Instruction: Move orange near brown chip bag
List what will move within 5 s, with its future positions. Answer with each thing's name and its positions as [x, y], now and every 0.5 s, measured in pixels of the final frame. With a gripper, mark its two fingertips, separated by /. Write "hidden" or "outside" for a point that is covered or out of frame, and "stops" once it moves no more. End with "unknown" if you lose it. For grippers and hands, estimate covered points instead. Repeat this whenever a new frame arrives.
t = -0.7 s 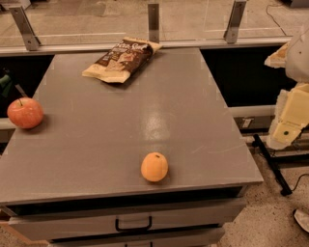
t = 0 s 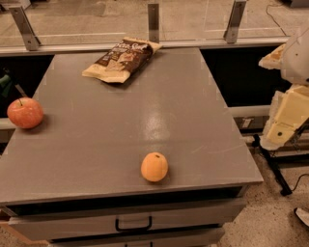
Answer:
orange: [154, 167] [154, 167] [154, 167] [154, 167] [154, 167] [154, 166] [161, 157] [174, 134] [181, 116] [180, 109] [174, 88]
robot gripper: [260, 64]/[267, 147] [220, 80]/[229, 159] [194, 95]/[203, 173] [175, 110]/[183, 188] [156, 125]/[163, 203] [148, 142]/[151, 188] [153, 144]/[155, 173] [166, 126]/[168, 150] [172, 109]/[174, 132] [171, 102]/[173, 125] [167, 82]/[168, 103]

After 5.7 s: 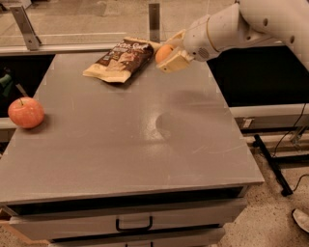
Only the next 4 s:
orange: [166, 55] [160, 52] [156, 55] [152, 59] [148, 64] [144, 69] [142, 71] stops
robot gripper: [160, 49]/[159, 67] [154, 47]/[153, 63] [151, 49]/[150, 65] [147, 54]/[145, 69] [147, 54]/[140, 75] [147, 52]/[136, 82] [150, 44]/[136, 88] [162, 38]/[147, 84] [197, 26]/[179, 80]

